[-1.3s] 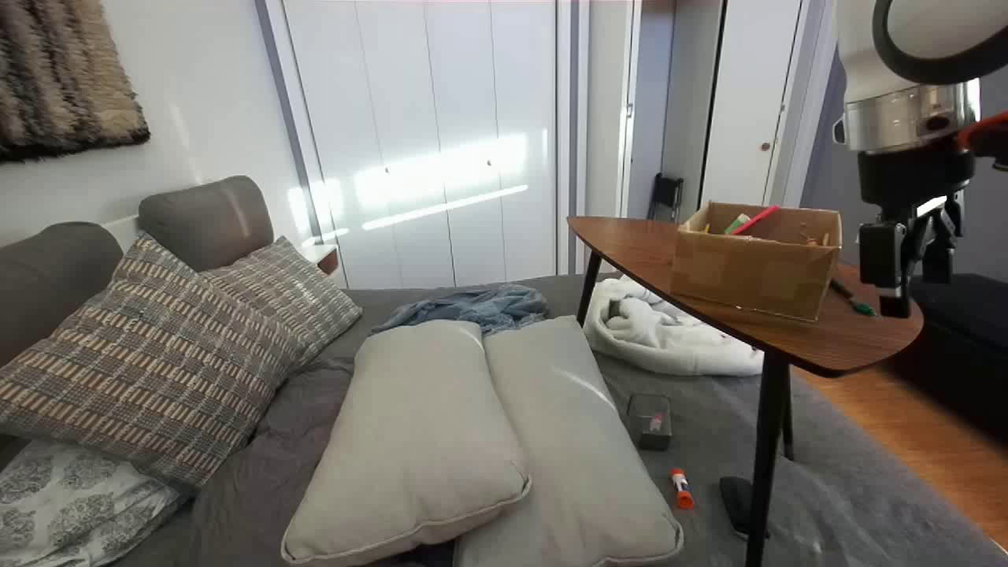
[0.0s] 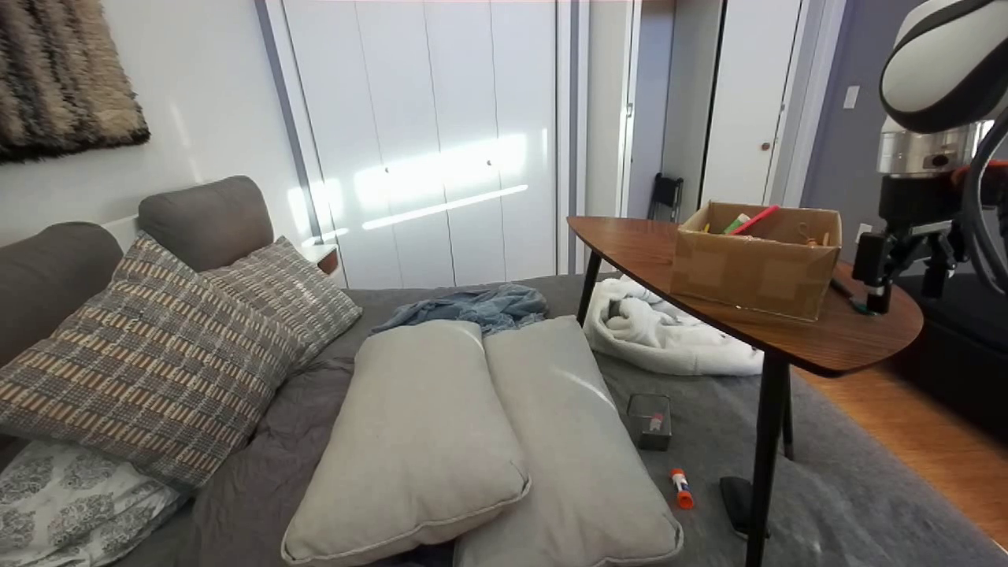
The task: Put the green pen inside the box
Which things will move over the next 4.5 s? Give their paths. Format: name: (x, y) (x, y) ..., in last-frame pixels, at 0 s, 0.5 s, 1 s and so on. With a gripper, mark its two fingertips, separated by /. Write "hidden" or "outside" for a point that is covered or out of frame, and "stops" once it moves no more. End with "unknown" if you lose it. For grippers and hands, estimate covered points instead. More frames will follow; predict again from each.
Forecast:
green pen: (851, 296) (851, 296) (851, 296) (852, 296) (857, 298) (871, 281) (905, 221) (866, 179) hidden hidden
gripper: (929, 299)/(877, 313) (927, 300)/(873, 308) (897, 301)/(850, 303) (878, 309)/(852, 310) (873, 309)/(862, 309) (883, 297)/(874, 298) (930, 235)/(919, 236) (895, 184)/(885, 185) (822, 185)/(805, 184) (856, 149)/(807, 146)

